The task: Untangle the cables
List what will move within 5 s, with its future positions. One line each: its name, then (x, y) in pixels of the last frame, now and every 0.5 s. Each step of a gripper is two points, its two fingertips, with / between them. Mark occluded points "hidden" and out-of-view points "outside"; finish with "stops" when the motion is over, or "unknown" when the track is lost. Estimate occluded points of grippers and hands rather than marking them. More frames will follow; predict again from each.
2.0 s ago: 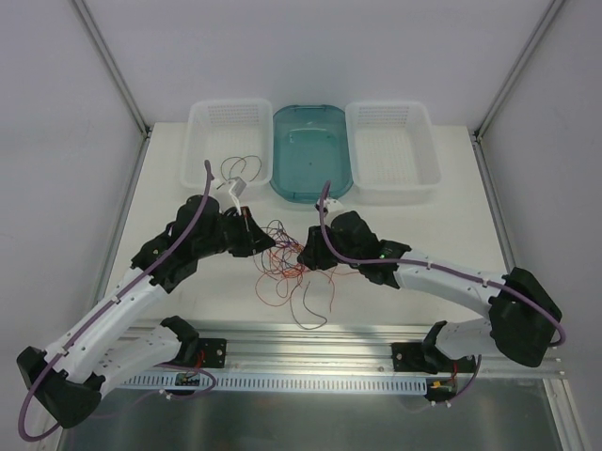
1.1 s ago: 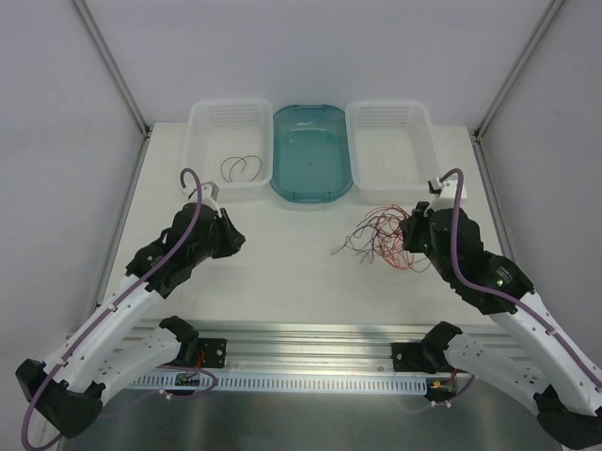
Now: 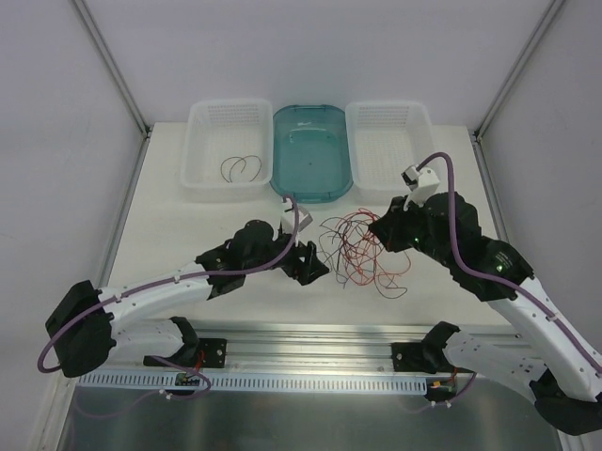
red cable: (363, 249) (360, 248) (371, 245) (383, 244) (384, 244) (389, 235) (379, 253) (359, 277) (356, 269) (352, 266) (339, 259)
red cable: (359, 247) (358, 247) (368, 243) (380, 242) (381, 244) (385, 238) (374, 255) (352, 276) (348, 269) (342, 266) (327, 260)
black cable: (357, 254) (352, 251) (357, 247) (364, 245) (363, 243) (365, 239) (362, 263) (352, 290) (344, 286) (338, 284) (327, 280)
dark purple cable: (346, 246) (345, 245) (340, 240) (324, 237) (308, 235) (311, 236) (319, 263) (319, 291) (314, 288) (311, 285) (306, 276)
robot's left gripper: (313, 253)/(329, 268) (330, 260)/(331, 261) (263, 231)/(263, 232) (233, 226)/(234, 226) (216, 226)/(217, 226) (230, 247)/(231, 247) (267, 267)/(267, 267) (266, 269)/(294, 278) (303, 261)/(320, 275) (330, 264)/(330, 265) (305, 245)/(306, 246)
robot's right gripper: (371, 225)/(371, 225) (367, 225)/(367, 225) (419, 226)/(419, 226) (423, 224)/(423, 224) (417, 232)/(417, 232) (423, 217)/(423, 217) (392, 229)/(392, 229) (364, 268)/(364, 268) (352, 252)/(352, 252) (348, 252)/(348, 252) (378, 238)/(392, 238)

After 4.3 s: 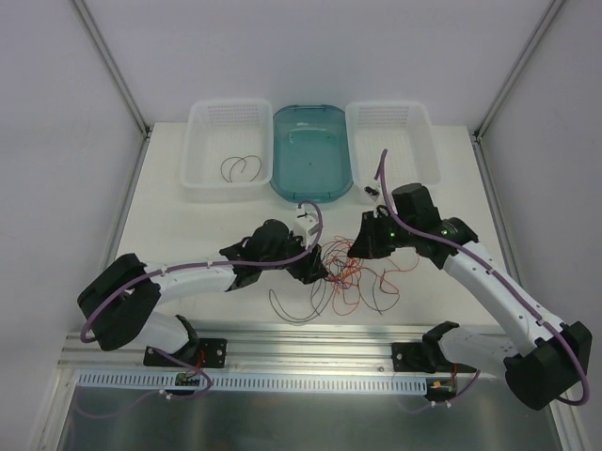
red cable: (357, 269) (345, 262) (334, 256) (326, 258) (319, 261) (314, 261) (310, 260) (300, 267) (296, 271) (302, 264) (310, 252)
red cable: (349, 269) (334, 263) (320, 258) (315, 260) (310, 262) (306, 262) (304, 261) (297, 268) (293, 273) (290, 267) (287, 259)
black cable: (343, 286) (332, 281) (323, 278) (321, 281) (319, 284) (317, 284) (313, 281) (309, 286) (308, 289) (304, 284) (296, 276)
dark purple cable: (313, 288) (308, 280) (303, 274) (304, 277) (306, 280) (306, 281) (303, 279) (297, 284) (295, 287) (291, 282) (284, 274)
robot's left gripper: (318, 262)/(329, 272) (321, 255)/(321, 256) (301, 252)/(302, 252) (299, 249)/(300, 249) (300, 249)/(301, 249) (306, 251)/(307, 251) (312, 254)/(312, 254) (301, 249)/(301, 249) (301, 249)/(302, 249) (298, 243)/(299, 243) (265, 236)/(266, 236)
robot's right gripper: (349, 253)/(350, 253) (365, 243)/(365, 243) (366, 242)/(382, 239) (334, 265)/(344, 260) (314, 266)/(321, 260) (306, 265)/(314, 256) (302, 268)/(311, 255) (301, 266)/(309, 251) (296, 272)/(302, 255) (301, 259)/(301, 259) (350, 243)/(350, 243)

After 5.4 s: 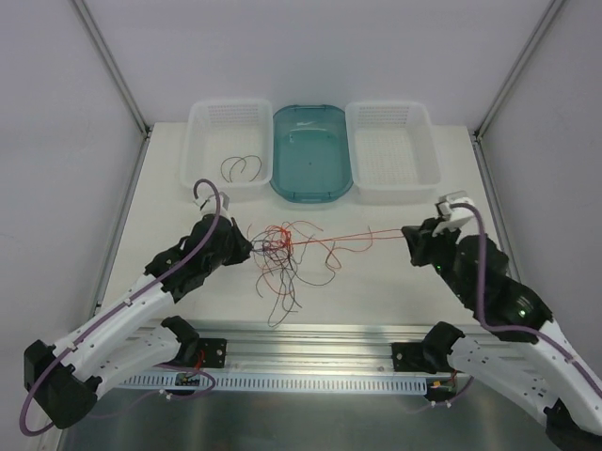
red cable: (318, 242) (396, 238) (406, 249) (348, 266) (340, 274) (340, 273) (340, 273) (340, 273) (353, 278) (367, 283) (377, 287)
red cable: (284, 252) (283, 257) (274, 257) (269, 250) (262, 249) (254, 249) stops
black cable: (289, 270) (269, 277) (261, 277) (249, 269) (239, 266) stops
dark purple cable: (277, 268) (262, 266) (252, 262) (236, 254) (224, 254) (217, 256) stops
robot's left gripper: (249, 244)/(250, 244) (227, 257)/(228, 257) (210, 255)/(211, 255) (217, 230)/(218, 230) (216, 235)/(217, 235) (203, 233)/(205, 233) (205, 236)/(207, 236) (207, 237)/(208, 237) (201, 236)/(202, 236) (193, 238)/(194, 237) (190, 237)/(191, 237)
robot's right gripper: (405, 227)/(405, 227) (526, 210)/(526, 210) (536, 209)/(536, 209) (413, 235)/(413, 235) (385, 244)/(385, 244) (344, 252)/(364, 244) (273, 258)/(285, 239) (251, 260)/(256, 248) (276, 237)/(276, 237) (356, 202)/(356, 202) (387, 260)/(389, 260)

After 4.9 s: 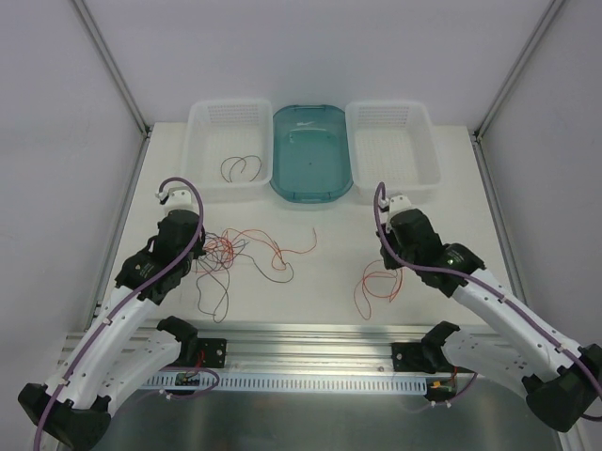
red cable: (378, 287) (374, 291) (371, 296) (374, 258) (380, 208) (386, 158) (387, 155) stops
robot's left gripper: (190, 237)/(191, 237) (190, 237)/(191, 237) (192, 237)/(193, 237) (200, 240)/(201, 240) (206, 242)/(207, 242) (211, 244)/(212, 244) (212, 244)/(213, 244) (210, 242)/(211, 242) stops
robot's right gripper: (382, 250)/(383, 250) (383, 282)/(401, 282) (389, 281)/(389, 281) (400, 187)/(400, 187) (418, 90)/(418, 90) (402, 107)/(415, 107) (377, 135)/(404, 133) (301, 221)/(320, 211) (273, 265)/(288, 255) (249, 265)/(262, 255) (268, 257)/(268, 257)

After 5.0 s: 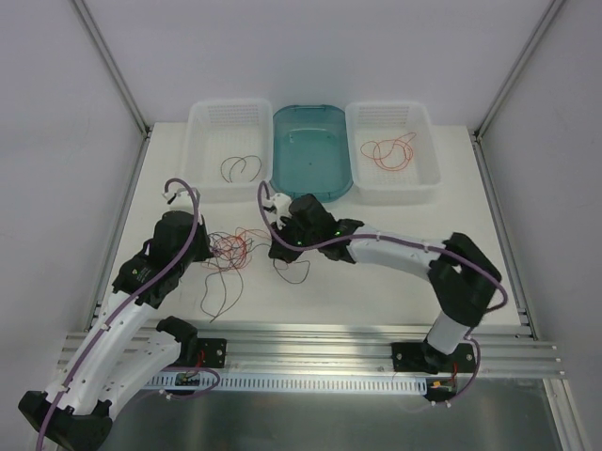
red cable: (248, 248) (259, 242) (247, 243) (250, 254) (257, 257) (260, 255) (258, 257) (259, 261) (309, 243) (357, 241) (397, 243)
black cable: (247, 270) (304, 228) (338, 217) (347, 241) (336, 266) (336, 266) (336, 266) (338, 264) (366, 258) (401, 258) (419, 254)
dark purple cable: (222, 260) (237, 246) (233, 249) (236, 262) (249, 272) (250, 272) (249, 272) (250, 271) (263, 243) (262, 249) (257, 252)
robot's left gripper: (207, 238)/(208, 238) (196, 238)/(197, 238) (178, 240)/(179, 240) (196, 240)/(198, 240) (229, 254)/(240, 252) (237, 277)/(255, 273) (245, 275)/(247, 275) (243, 271)/(244, 271) (211, 239)/(212, 238) (193, 237)/(194, 236) (178, 241)/(179, 241)
robot's right gripper: (271, 253)/(271, 253) (381, 198)/(381, 198) (460, 183)/(460, 183) (422, 227)/(422, 227) (361, 261)/(383, 258) (319, 253)/(346, 241) (276, 257)/(298, 245) (273, 258)/(275, 257) (333, 238)/(333, 238) (410, 234)/(410, 234) (452, 220)/(453, 221)

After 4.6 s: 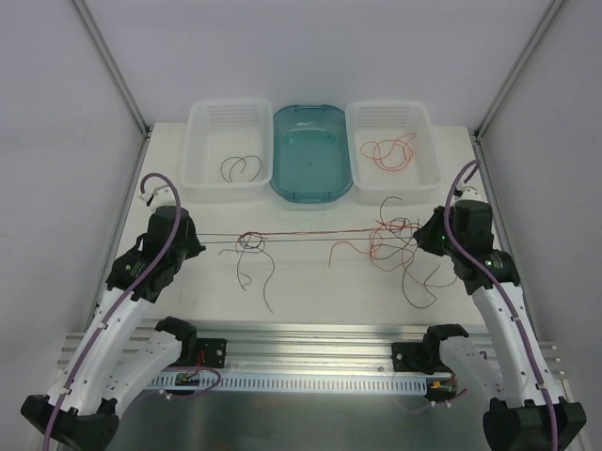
red cable: (370, 241) (407, 244) (385, 270) stops
black cable: (411, 258) (422, 253) (414, 278) (414, 278) (414, 278) (414, 278) (414, 278) (413, 277) (409, 273) stops
dark purple cable: (262, 251) (256, 253) (268, 264) (268, 264) (268, 264) (268, 265) (268, 268) (268, 271) (269, 271) (285, 258) (295, 255)
robot's left gripper: (191, 238)/(192, 237) (181, 243)/(182, 243) (205, 260)/(231, 255) (234, 266)/(258, 267) (253, 262)/(266, 265) (258, 266)/(259, 266) (269, 250)/(269, 250) (271, 251)/(272, 251) (266, 247)/(267, 247) (225, 247)/(226, 247) (212, 250)/(213, 249)
robot's right gripper: (418, 233)/(418, 233) (449, 221)/(449, 221) (407, 252)/(421, 257) (361, 248)/(388, 245) (334, 251)/(360, 246) (320, 258)/(344, 252) (298, 263)/(315, 254) (278, 270)/(291, 260) (277, 270)/(278, 269) (327, 240)/(327, 240) (440, 204)/(440, 204)

